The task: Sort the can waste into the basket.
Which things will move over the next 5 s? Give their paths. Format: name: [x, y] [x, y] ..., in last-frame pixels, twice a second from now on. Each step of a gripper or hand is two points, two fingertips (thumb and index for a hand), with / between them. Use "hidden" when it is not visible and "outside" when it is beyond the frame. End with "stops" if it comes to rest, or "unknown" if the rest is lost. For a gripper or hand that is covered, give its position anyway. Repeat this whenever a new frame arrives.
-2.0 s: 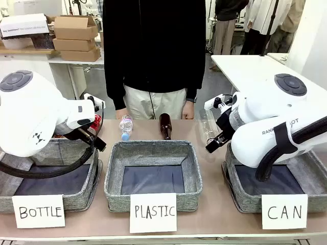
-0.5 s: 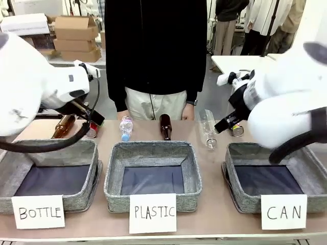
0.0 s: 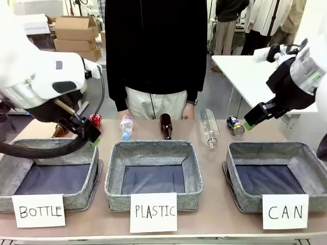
large clear plastic bottle: [208, 128] [208, 128] [208, 128] [206, 129] [166, 23] [160, 11] [150, 142] [152, 175] [154, 175] stops
hand on the left: [129, 121]/[124, 126] [128, 121]/[123, 126] [127, 121]/[123, 126] [126, 121]/[122, 126] [127, 121]/[122, 126] [126, 121]/[121, 126] [122, 118]/[118, 124] [122, 117]/[119, 122] [120, 119]/[116, 124] [117, 121]/[113, 126] [117, 121]/[113, 127]
hand on the right: [183, 119]/[188, 124] [192, 110]/[199, 117] [201, 101]/[211, 111] [194, 121]/[208, 125] [178, 17]/[157, 31] [173, 1]/[152, 18] [156, 133]/[165, 147] [152, 156]/[156, 171] [165, 136]/[168, 146] [177, 117]/[181, 121] [175, 118]/[179, 122]
robot's left gripper: [94, 144]/[69, 128] [96, 112]/[75, 112] [26, 49]/[32, 83] [15, 47]/[22, 84] [15, 46]/[22, 83] [22, 60]/[21, 92] [24, 102]/[0, 117] [31, 98]/[8, 111] [76, 107]/[56, 110] [85, 108]/[66, 113] [104, 117]/[87, 124]
robot's right gripper: [273, 116]/[247, 125] [262, 128]/[244, 121] [283, 108]/[296, 78] [288, 103]/[305, 71] [289, 105]/[305, 73] stops

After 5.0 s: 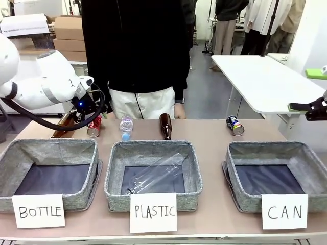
crushed red can: [95, 126] [96, 126] [96, 126] [94, 126] [90, 121] [55, 107] [13, 89] [97, 100] [181, 110] [259, 125] [265, 151]
brown glass bottle: [166, 126] [166, 126] [166, 126] [166, 126] [161, 115] [156, 70] [151, 18] stops
hand on the left: [117, 121]/[113, 127] [118, 120]/[114, 126] [124, 120]/[120, 126] [125, 120]/[121, 126] [124, 120]/[120, 126] [125, 121]/[120, 126] [126, 121]/[122, 127] [126, 121]/[122, 127] [126, 121]/[122, 127] [126, 121]/[122, 127] outside
hand on the right: [175, 118]/[179, 122] [175, 117]/[179, 122] [180, 118]/[184, 123] [167, 112]/[177, 122] [157, 107]/[168, 119] [154, 66]/[161, 71] [151, 15]/[154, 13] [153, 18]/[155, 16] [154, 20]/[156, 18] stops
robot's left gripper: [104, 117]/[87, 124] [105, 125]/[87, 131] [97, 129]/[95, 130] [97, 129]/[95, 130] [97, 127]/[92, 129] [68, 99]/[62, 101] [31, 88]/[24, 90] [35, 91]/[29, 93] [166, 118]/[162, 118] [268, 134]/[263, 132] [279, 163]/[273, 160]
robot's right gripper: [289, 106]/[305, 74] [289, 106]/[305, 74] [289, 106]/[305, 74] [289, 106]/[305, 74] [289, 106]/[305, 74] [289, 106]/[305, 74] [289, 105]/[305, 74] [289, 106]/[305, 74] outside outside outside

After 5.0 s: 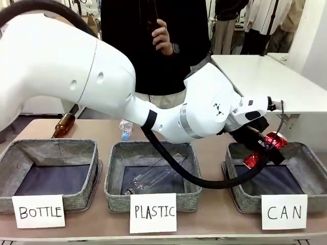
crushed red can: [265, 151] [263, 159] [272, 178] [274, 182] stops
brown glass bottle: [153, 19] [154, 19] [154, 19] hidden [154, 15] [155, 16] [122, 26] [63, 148] [57, 177] stops
hand on the left: outside [126, 121]/[122, 127] [126, 121]/[122, 127] [127, 121]/[123, 126] [137, 110]/[133, 117] [153, 23]/[163, 28] [133, 34]/[122, 42] [70, 150]/[53, 149] [63, 171]/[39, 175] [82, 154]/[64, 158] [101, 136]/[90, 141]
hand on the right: [154, 21]/[157, 20] [155, 22]/[158, 21] [155, 22]/[158, 21] outside [155, 17]/[158, 16] [157, 17]/[160, 16] [173, 112]/[177, 118] [180, 115]/[184, 119] [181, 116]/[185, 120] [178, 117]/[182, 121] [174, 117]/[178, 121]
robot's left gripper: [279, 163]/[273, 160] [280, 156]/[266, 150] [281, 152]/[260, 143] [242, 140]/[221, 134] [144, 87]/[119, 95] [35, 55]/[24, 85] [45, 55]/[34, 84] [42, 55]/[30, 83] stops
robot's right gripper: outside outside outside outside outside [267, 77]/[264, 48] [268, 76]/[265, 48] [268, 76]/[265, 48] [269, 90]/[254, 72] [258, 104]/[236, 100] [258, 104]/[236, 100]

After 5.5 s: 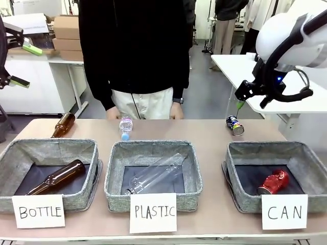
small water bottle with blue cap: [126, 128] [126, 128] [139, 103] [152, 25] [141, 55] [127, 142] [126, 173] stops
crushed dark Pepsi can: [235, 126] [235, 126] [235, 126] [235, 126] [235, 126] [235, 126] [236, 122] [252, 115] [265, 133] [259, 157] [257, 167]
brown glass bottle: [63, 126] [63, 126] [63, 126] [63, 126] [63, 126] [63, 126] [63, 126] [63, 126] [63, 126] [63, 126] [82, 109]
hand on the left: [120, 118]/[115, 124] [134, 117]/[116, 126] [145, 102]/[134, 110] [158, 26]/[151, 27] [148, 49]/[136, 53] [139, 129]/[120, 140] [138, 138]/[126, 147] [131, 107]/[126, 111] [126, 120]/[121, 125] [122, 117]/[117, 123] [125, 100]/[123, 108]
hand on the right: [171, 117]/[175, 122] [175, 118]/[179, 123] [179, 118]/[183, 124] [179, 118]/[183, 124] [179, 118]/[184, 123] [181, 118]/[185, 122] [181, 117]/[185, 121] [175, 118]/[179, 122] [171, 116]/[175, 121] stops
robot's right gripper: [260, 108]/[238, 106] [259, 115]/[238, 115] [246, 132]/[227, 132] [246, 134]/[227, 132] [236, 135]/[232, 134] [234, 135]/[233, 135] [240, 134]/[228, 132] [258, 117]/[246, 116] [292, 145]/[285, 148] [290, 142]/[283, 147] [292, 140]/[283, 147]

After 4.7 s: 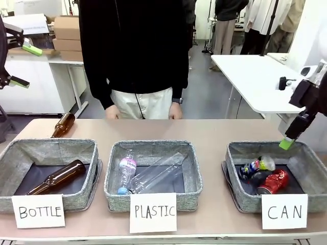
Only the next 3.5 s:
brown glass bottle: [63, 126] [94, 98] [125, 71] [148, 42] [140, 12] [64, 123] [35, 174] [37, 178]
hand on the left: [120, 116]/[116, 122] [128, 90]/[127, 98] [136, 63]/[139, 75] [144, 37]/[146, 48] [149, 14]/[140, 11] [74, 120]/[52, 124] [44, 168]/[18, 177] [76, 114]/[63, 124]
hand on the right: [170, 117]/[174, 121] [172, 117]/[177, 122] [175, 118]/[179, 123] stops
robot's right gripper: [289, 142]/[282, 147] [292, 140]/[283, 147] [274, 119]/[269, 113] [261, 104]/[261, 89] [265, 104]/[265, 91] stops

